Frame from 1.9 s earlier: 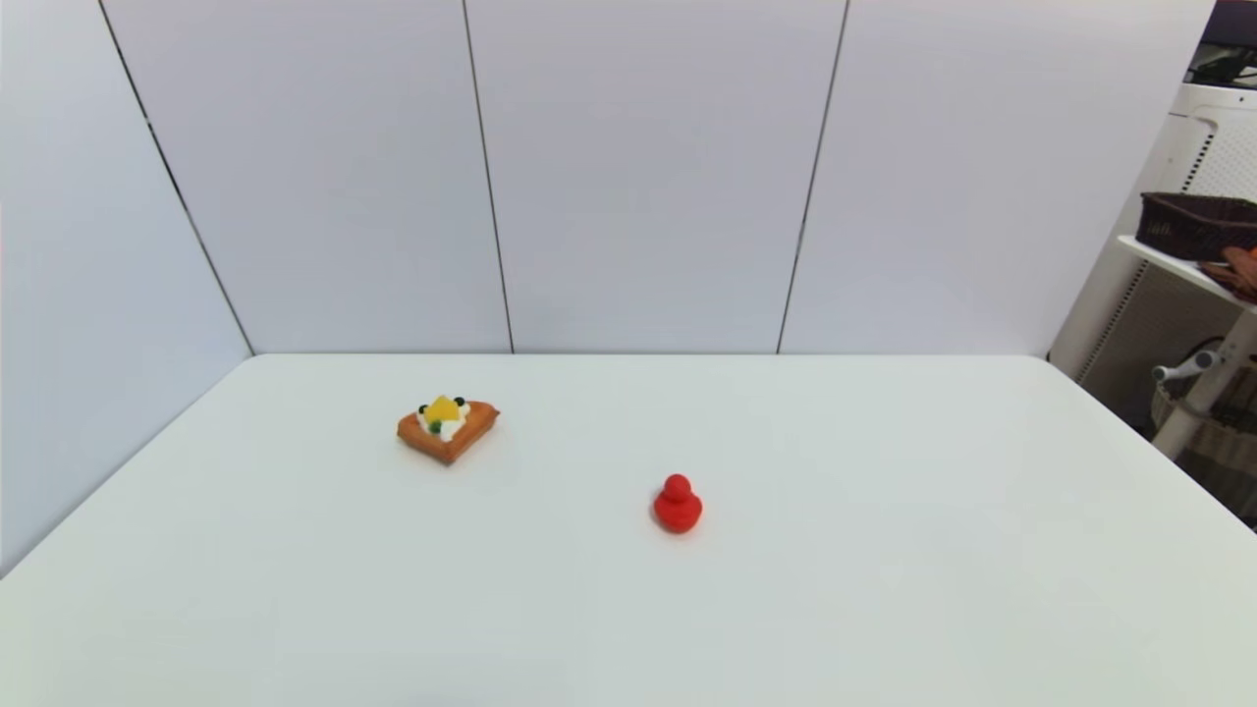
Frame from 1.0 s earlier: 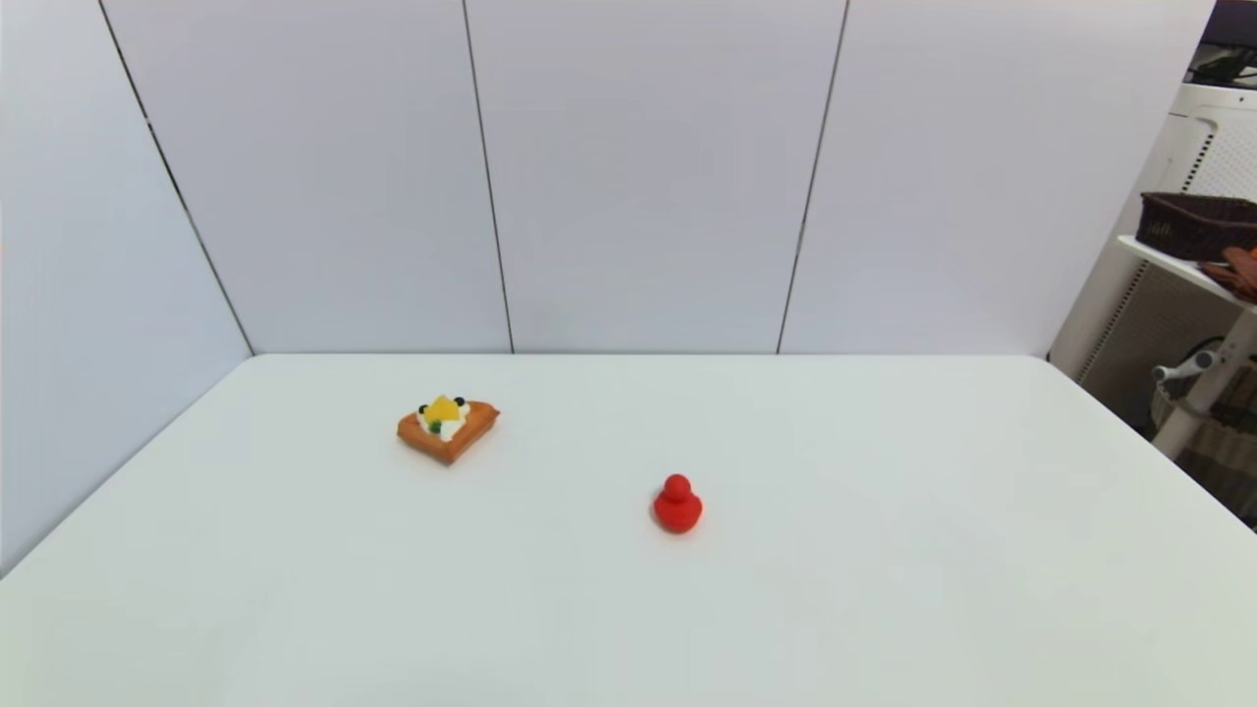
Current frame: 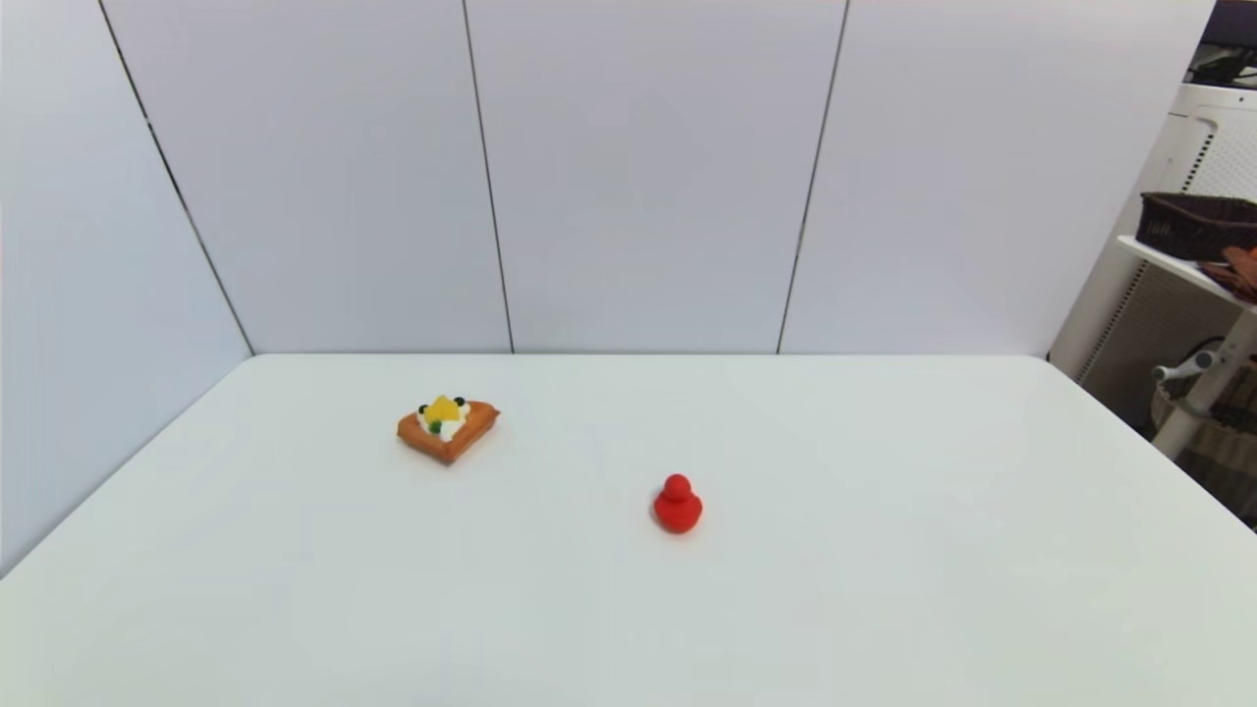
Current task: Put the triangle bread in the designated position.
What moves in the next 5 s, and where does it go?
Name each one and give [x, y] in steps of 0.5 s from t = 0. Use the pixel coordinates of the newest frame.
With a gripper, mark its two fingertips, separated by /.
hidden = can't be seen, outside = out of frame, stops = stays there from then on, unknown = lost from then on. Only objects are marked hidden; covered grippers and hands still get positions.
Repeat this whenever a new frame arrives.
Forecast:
robot's left gripper: outside outside [37, 598]/[171, 645] [205, 405]/[299, 458] [334, 352]/[399, 399] [403, 352]/[458, 392] [435, 365]/[488, 401] [443, 377]/[494, 413] [441, 386]/[491, 422] [444, 398]/[493, 434] [446, 405]/[495, 441]

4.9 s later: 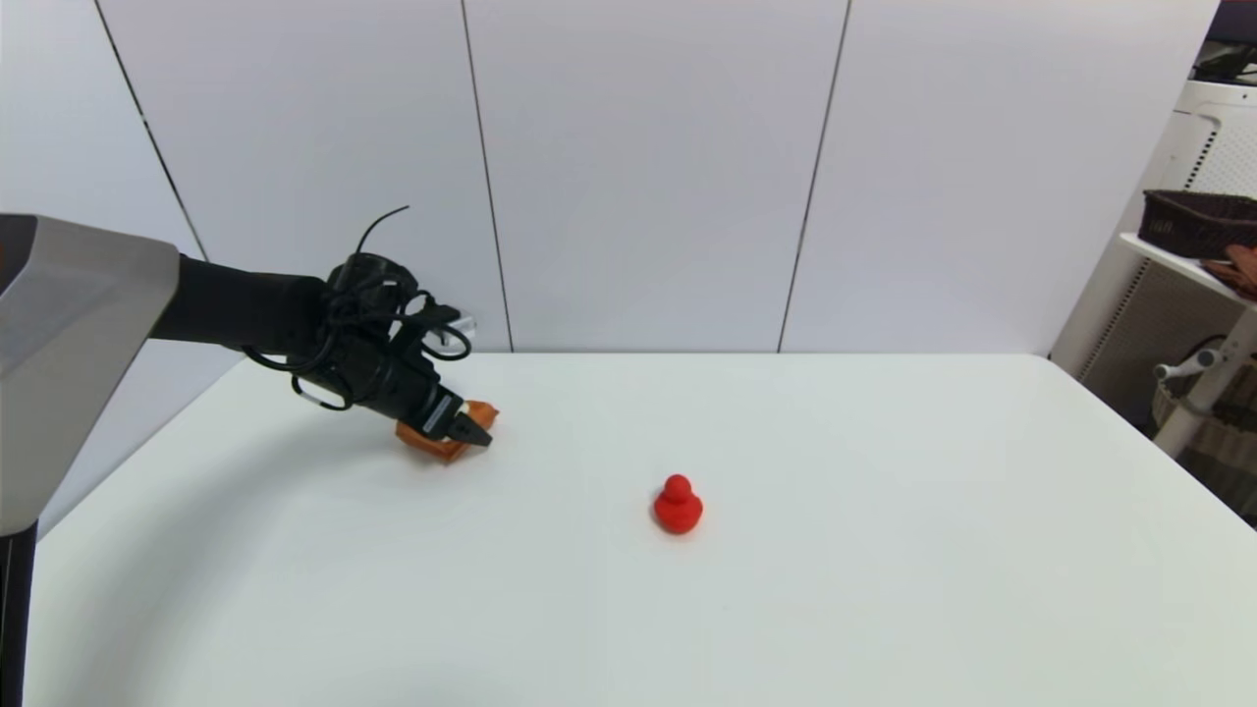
triangle waffle bread with toppings: [448, 428] [448, 428] [448, 428] [448, 428] [448, 430] [446, 419] [456, 399] [527, 433] [612, 492] [674, 557] [689, 581]
robot's left gripper: [446, 403]/[494, 439] [446, 406]/[494, 442] [446, 405]/[494, 441] [445, 407]/[494, 442] [454, 414]/[483, 435] [453, 404]/[480, 424] [456, 379]/[482, 403] [513, 391]/[530, 427] [630, 463]/[636, 516] [696, 537]/[702, 603] [703, 556]/[708, 622]

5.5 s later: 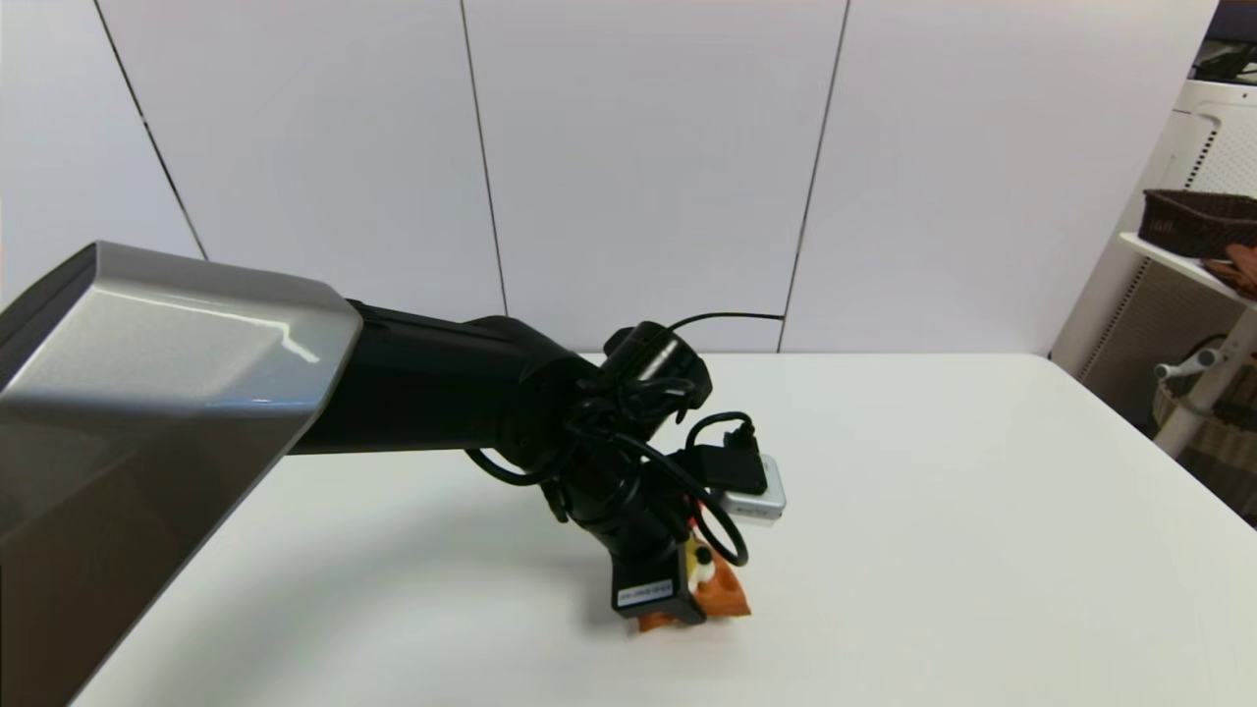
robot's left gripper: [704, 556]/[709, 621] [702, 542]/[710, 641] [697, 512]/[708, 627] [630, 406]/[662, 532] [319, 298]/[383, 393] [123, 365]/[238, 440] outside/[107, 591] outside outside outside outside

